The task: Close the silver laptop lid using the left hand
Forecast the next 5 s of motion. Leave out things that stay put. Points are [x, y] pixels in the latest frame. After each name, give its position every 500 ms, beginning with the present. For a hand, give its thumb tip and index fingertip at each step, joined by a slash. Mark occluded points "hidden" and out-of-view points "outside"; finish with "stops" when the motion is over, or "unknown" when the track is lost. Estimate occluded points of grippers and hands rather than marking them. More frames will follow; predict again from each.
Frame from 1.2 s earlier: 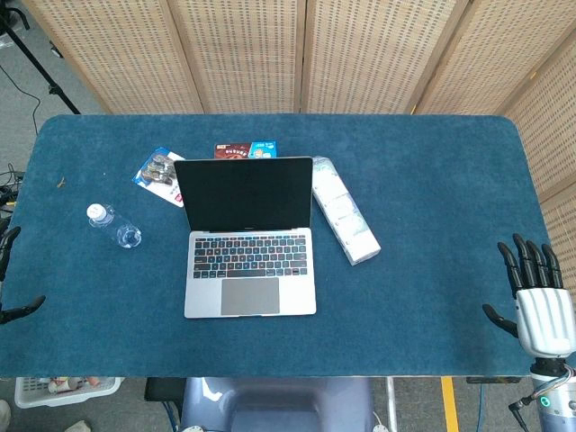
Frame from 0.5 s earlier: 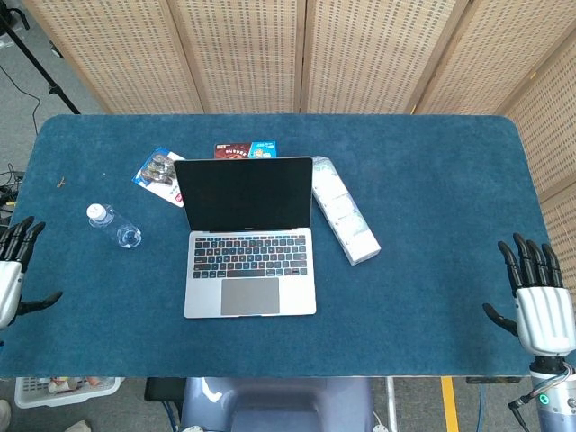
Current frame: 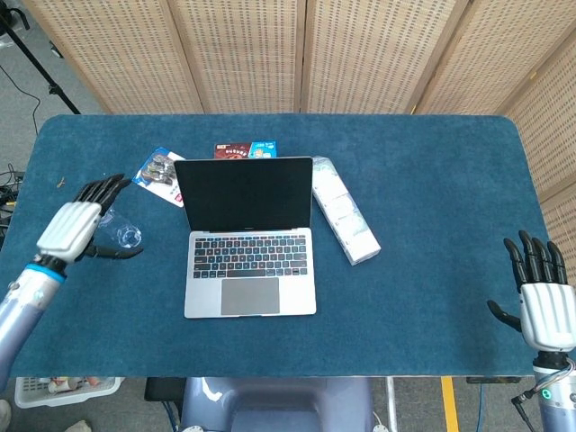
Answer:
silver laptop: [248, 236] [248, 236] [248, 236] [248, 236] [248, 239] [248, 247] [249, 261] [250, 277] stops
left hand: [142, 249]/[131, 180] [190, 174]/[185, 134] [238, 156]/[229, 135] [255, 160]/[247, 153] [257, 164]/[244, 161] [260, 173]/[244, 172] [266, 201]/[247, 197] [271, 234]/[251, 229] [274, 258]/[252, 254] [275, 276]/[254, 272] [275, 276]/[260, 270]
right hand: [489, 301]/[505, 239] [492, 300]/[510, 238] [500, 297]/[519, 235] [503, 295]/[525, 233] [502, 295]/[523, 233] stops

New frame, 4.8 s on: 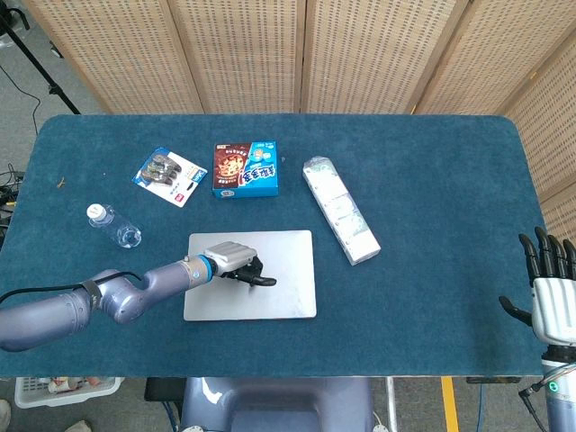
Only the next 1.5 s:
left hand: [275, 282]/[256, 277] [275, 266]/[266, 260] [186, 258]/[187, 191] [108, 266]/[97, 194]

